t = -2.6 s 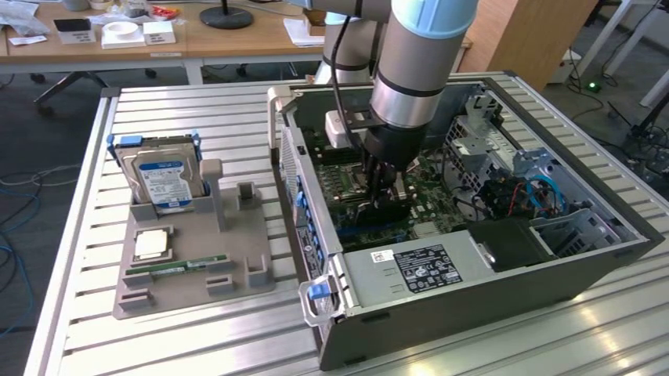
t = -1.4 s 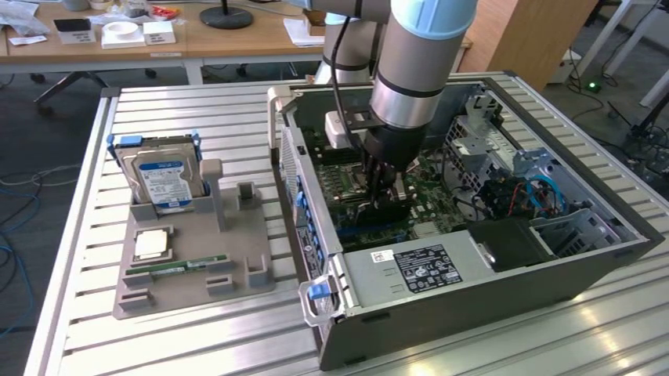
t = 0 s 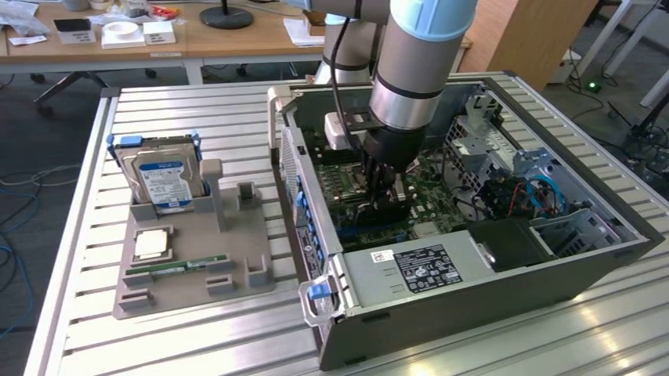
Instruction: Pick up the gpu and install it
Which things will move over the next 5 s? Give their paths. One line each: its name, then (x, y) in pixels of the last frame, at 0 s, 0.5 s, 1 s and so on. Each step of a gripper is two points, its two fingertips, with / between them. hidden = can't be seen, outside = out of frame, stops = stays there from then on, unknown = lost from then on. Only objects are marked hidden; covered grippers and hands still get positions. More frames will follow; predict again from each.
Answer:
gripper: (370, 205)/(373, 213) (370, 205)/(373, 213) (369, 202)/(375, 216) (369, 198)/(376, 216) (370, 192)/(378, 210) (372, 185)/(380, 203) (374, 178)/(382, 196) (376, 173)/(384, 191) stops

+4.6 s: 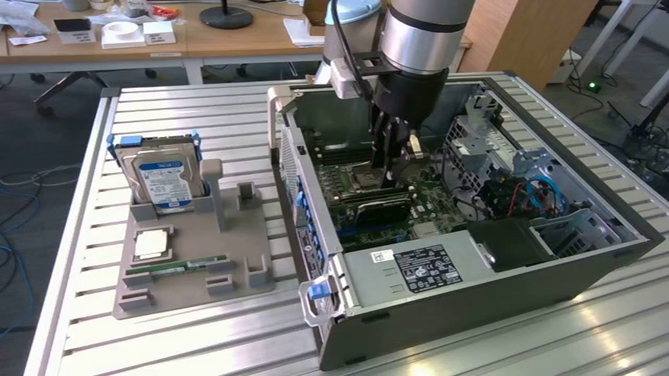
gripper: (377, 169)/(386, 187) (377, 169)/(386, 187) (378, 171)/(385, 185) (380, 176)/(383, 181) (381, 178)/(381, 178) (381, 178)/(381, 178) (380, 182)/(380, 182) (379, 186)/(379, 187) stops

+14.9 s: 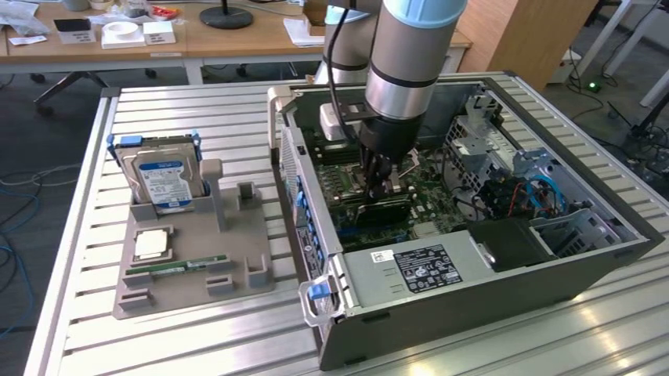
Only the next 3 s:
gripper: (369, 202)/(369, 203) (369, 202)/(369, 203) (370, 198)/(370, 198) (372, 192)/(372, 192) (374, 185)/(374, 185) (376, 178)/(376, 179) (377, 175)/(377, 175)

